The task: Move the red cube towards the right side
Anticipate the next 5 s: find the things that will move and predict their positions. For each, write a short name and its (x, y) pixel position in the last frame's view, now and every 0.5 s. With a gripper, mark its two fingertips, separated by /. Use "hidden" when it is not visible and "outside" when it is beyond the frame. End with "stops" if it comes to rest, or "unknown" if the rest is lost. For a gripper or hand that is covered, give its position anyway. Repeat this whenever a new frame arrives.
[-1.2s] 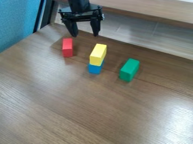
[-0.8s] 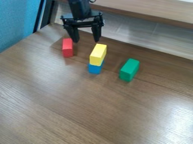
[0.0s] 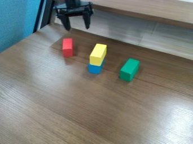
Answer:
red block: (68, 48) (68, 48) (68, 48) (67, 48) (67, 48) (66, 51) (65, 64) (65, 78) (71, 89) (79, 99) (90, 105)
black robot gripper: (68, 30)/(87, 29) (59, 37)/(78, 36) (58, 46)/(77, 45) (60, 49)/(78, 48) (60, 54)/(76, 53) (60, 60)/(74, 59) (58, 73)/(73, 73) (58, 87)/(73, 88) (63, 97)/(78, 100) (70, 106)/(85, 112) (81, 111)/(96, 118)

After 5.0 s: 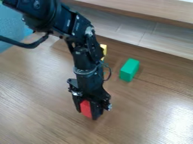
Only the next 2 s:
red block: (90, 105) (102, 110) (107, 115) (109, 120) (110, 122)
black robot gripper: (81, 111)/(96, 118) (89, 116)/(104, 125) (93, 120)/(110, 130) (94, 121)/(112, 133) (95, 118)/(115, 132)

